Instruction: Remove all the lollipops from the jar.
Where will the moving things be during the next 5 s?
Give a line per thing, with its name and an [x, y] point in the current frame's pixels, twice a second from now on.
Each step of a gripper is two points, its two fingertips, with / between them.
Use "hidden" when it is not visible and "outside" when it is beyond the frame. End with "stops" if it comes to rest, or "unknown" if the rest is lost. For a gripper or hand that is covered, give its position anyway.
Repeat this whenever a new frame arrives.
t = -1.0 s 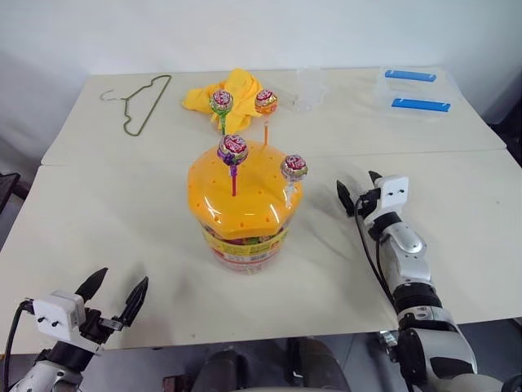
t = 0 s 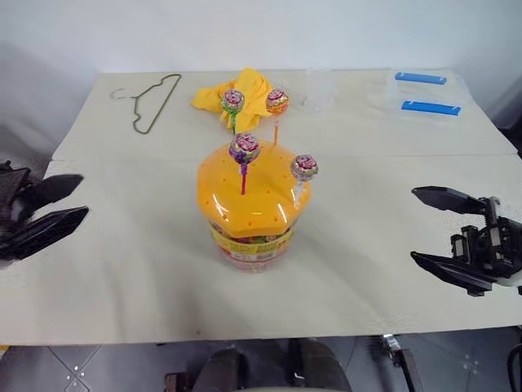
purple lollipop: [244, 158] [247, 158] [254, 158] [129, 115] [92, 236] [93, 267] [94, 267] hidden hidden [93, 267] [92, 268]
green lollipop: [233, 110] [236, 109] [243, 109] [224, 111] [236, 110] [237, 110] [235, 110] [207, 135] [156, 197] [120, 266] [130, 284]
white lollipop: [303, 176] [306, 175] [316, 177] [295, 177] [306, 176] [306, 176] [306, 175] [301, 175] [307, 176] [316, 176] [309, 175]
left gripper: [84, 176]/[89, 209] [231, 133]/[228, 194] [259, 145]/[270, 177] [147, 111]/[153, 121] [103, 232]/[108, 234] [96, 229]/[104, 240] [151, 150]/[159, 179] [221, 131]/[225, 160] [164, 193]/[169, 208] [125, 264]/[129, 267] [131, 250]/[138, 260]
right gripper: [410, 253]/[411, 190] [418, 244]/[418, 169] [391, 247]/[400, 177] [395, 221]/[406, 157] [376, 256]/[378, 195] [402, 250]/[405, 189] [447, 206]/[460, 146] [437, 202]/[450, 143] [400, 225]/[404, 165] [368, 254]/[360, 194] [360, 251]/[356, 197]

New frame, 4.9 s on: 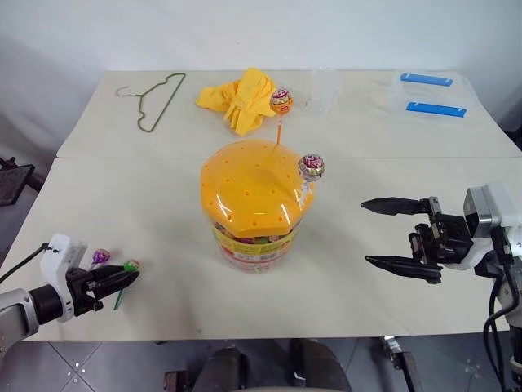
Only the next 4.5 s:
purple lollipop: [93, 267] [89, 271] [87, 273] [86, 274] [84, 276] [85, 276] [86, 274] [84, 276] [81, 280] [77, 284]
green lollipop: [127, 279] [144, 305] [142, 318] [142, 321] [139, 322] [139, 321] [140, 321] [139, 323] [137, 325] [134, 327]
white lollipop: [310, 175] [306, 177] [303, 177] [389, 89] [419, 192] [421, 224] [422, 224] [416, 222] [412, 220] [409, 220]
orange lollipop: [281, 111] [277, 112] [273, 112] [275, 111] [267, 111] [267, 111] [270, 110] [299, 130] [372, 179] [433, 233]
left gripper: [135, 268]/[140, 273] [117, 177]/[127, 210] [143, 186]/[147, 222] [141, 191]/[146, 228] [140, 196]/[146, 235] [128, 192]/[137, 228] [114, 186]/[125, 217] [122, 189]/[131, 221] [148, 202]/[152, 239] [167, 218]/[166, 261]
right gripper: [365, 257]/[360, 204] [344, 225]/[340, 167] [290, 204]/[289, 178] [357, 101]/[361, 92] [404, 197]/[408, 194] [359, 193]/[365, 182] [295, 149]/[302, 128] [290, 148]/[299, 129] [365, 189]/[371, 178] [427, 236]/[431, 232]

